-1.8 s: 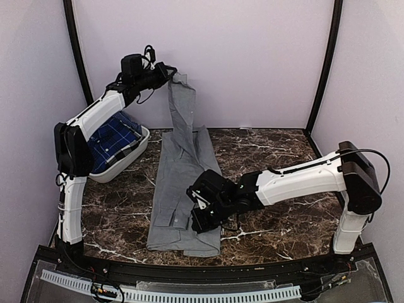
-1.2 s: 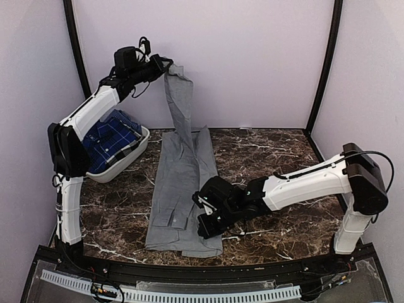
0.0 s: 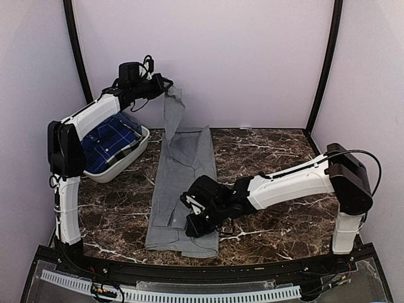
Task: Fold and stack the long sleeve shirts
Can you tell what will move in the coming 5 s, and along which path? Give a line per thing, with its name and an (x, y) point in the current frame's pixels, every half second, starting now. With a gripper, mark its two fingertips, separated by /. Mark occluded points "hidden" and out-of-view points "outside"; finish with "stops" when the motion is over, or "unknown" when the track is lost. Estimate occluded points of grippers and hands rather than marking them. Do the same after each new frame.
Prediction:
grey long sleeve shirt: (184, 187) (184, 192) (185, 196) (185, 196) (185, 197) (188, 201) (196, 212) stops
robot's left gripper: (172, 84)/(172, 84) (177, 101)/(178, 100) (197, 159)/(197, 159) (199, 185)/(199, 185) (202, 197)/(202, 197) (205, 206)/(206, 206) (214, 216)/(216, 216) (217, 203)/(218, 203) (214, 197)/(215, 197) (210, 196)/(211, 196) (207, 194)/(208, 194)
robot's right gripper: (187, 234)/(190, 233) (206, 172)/(217, 172) (214, 165)/(224, 166) (211, 151)/(222, 153) (209, 156)/(214, 158) (216, 163)/(217, 163) (234, 179)/(236, 180) (229, 160)/(237, 161) (210, 165)/(218, 166) stops

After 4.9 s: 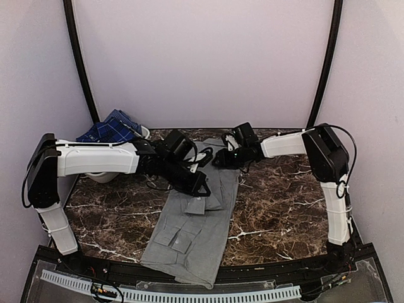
robot's left gripper: (208, 194)/(209, 194) (206, 194)/(206, 194) (205, 196)/(205, 196) (207, 205)/(208, 205) (210, 205)/(211, 206) (211, 206)/(212, 206) (214, 210)/(214, 210) (218, 213)/(219, 213) (216, 220)/(217, 220) (215, 225)/(217, 226) (208, 198)/(217, 200)
robot's right gripper: (213, 164)/(221, 165) (210, 166)/(211, 166) (203, 151)/(203, 151) (203, 155)/(210, 157) (218, 158)/(227, 160) (232, 156)/(242, 159) (233, 151)/(244, 154) (229, 161)/(240, 163) (230, 164)/(242, 166) (230, 165)/(241, 167) (224, 168)/(235, 169)

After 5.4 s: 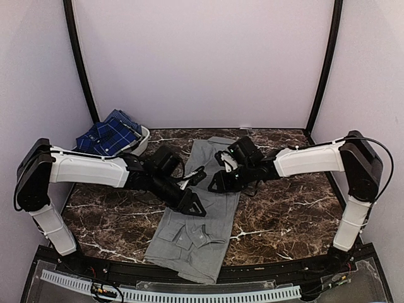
grey long sleeve shirt: (201, 210) (202, 206) (214, 185) stops
robot's left gripper: (199, 213)/(205, 214) (196, 210)/(204, 210) (209, 190)/(217, 188) (205, 203)/(215, 198) (208, 198)/(218, 192) (201, 197)/(211, 191) (198, 189)/(209, 184) (196, 189)/(207, 184) (190, 191)/(199, 188) (182, 219)/(188, 217) (181, 240)/(187, 238)
robot's right gripper: (209, 189)/(218, 189) (217, 189)/(222, 189) (220, 164)/(227, 164) (225, 163)/(239, 162) (232, 204)/(249, 203) (218, 209)/(234, 212) (213, 206)/(228, 210) (204, 203)/(219, 206) (218, 198)/(225, 198) (227, 221)/(233, 221) (238, 236)/(244, 236)

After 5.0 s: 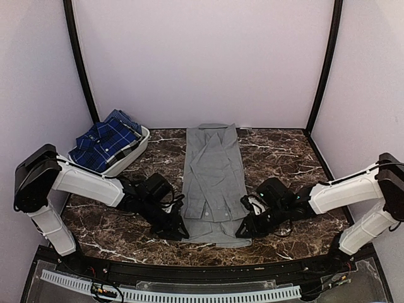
grey long sleeve shirt: (214, 188) (213, 189) (212, 190) (209, 187) (207, 185) (206, 185) (206, 185) (206, 185) (208, 186) (208, 196) (207, 194)
robot's left gripper: (181, 240)/(188, 238) (174, 231)/(182, 230) (202, 159)/(207, 157) (199, 157)/(204, 155) (194, 156)/(201, 152) (166, 196)/(174, 192) (169, 212)/(176, 208) (176, 214)/(182, 211) (181, 215)/(181, 214) (176, 230)/(177, 230) (182, 214)/(182, 213)
robot's right gripper: (237, 236)/(243, 235) (240, 222)/(247, 222) (220, 172)/(226, 174) (219, 178)/(225, 180) (232, 193)/(239, 195) (235, 215)/(243, 217) (236, 215)/(243, 218) (233, 211)/(238, 214) (234, 212)/(235, 213) (238, 222)/(238, 222) (233, 208)/(233, 208)

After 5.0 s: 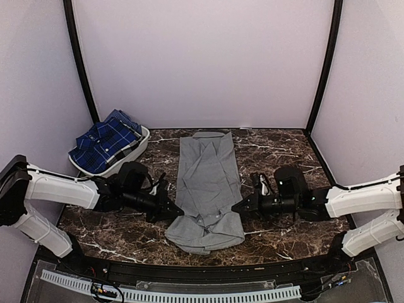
grey long sleeve shirt: (207, 194) (207, 177) (205, 174) (204, 177) (203, 178) (204, 177) (204, 177) (205, 176) stops
robot's left gripper: (182, 214)/(182, 213) (184, 183)/(184, 182) (182, 194)/(182, 194) (177, 189)/(177, 189) (177, 195)/(180, 188) (166, 195)/(175, 183) (170, 208)/(178, 203) (177, 210)/(180, 208) (177, 205)/(178, 205) (181, 179)/(181, 179) (176, 177)/(184, 166)
robot's right gripper: (233, 208)/(233, 208) (232, 180)/(232, 180) (233, 192)/(233, 192) (227, 188)/(227, 188) (223, 183)/(230, 190) (227, 186)/(239, 191) (231, 196)/(244, 198) (230, 217)/(241, 217) (230, 206)/(231, 206) (223, 168)/(223, 168) (217, 164)/(228, 166)

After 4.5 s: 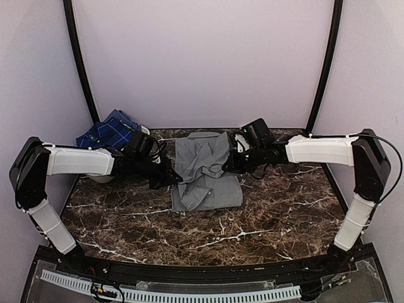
robot's left gripper: (181, 181)/(181, 180) (176, 178)/(184, 168) (178, 165)/(186, 151) (184, 159)/(192, 145) (159, 161)/(169, 148) (158, 181)/(168, 170) (193, 176)/(203, 169) (203, 178)/(212, 172) stops
robot's right gripper: (223, 169)/(223, 169) (217, 164)/(228, 166) (211, 157)/(227, 156) (191, 191)/(205, 184) (187, 198)/(201, 186) (195, 163)/(211, 155) (223, 172)/(242, 169) (231, 193)/(245, 194) (228, 194)/(239, 197) (235, 200)/(239, 202) (231, 197)/(231, 197)

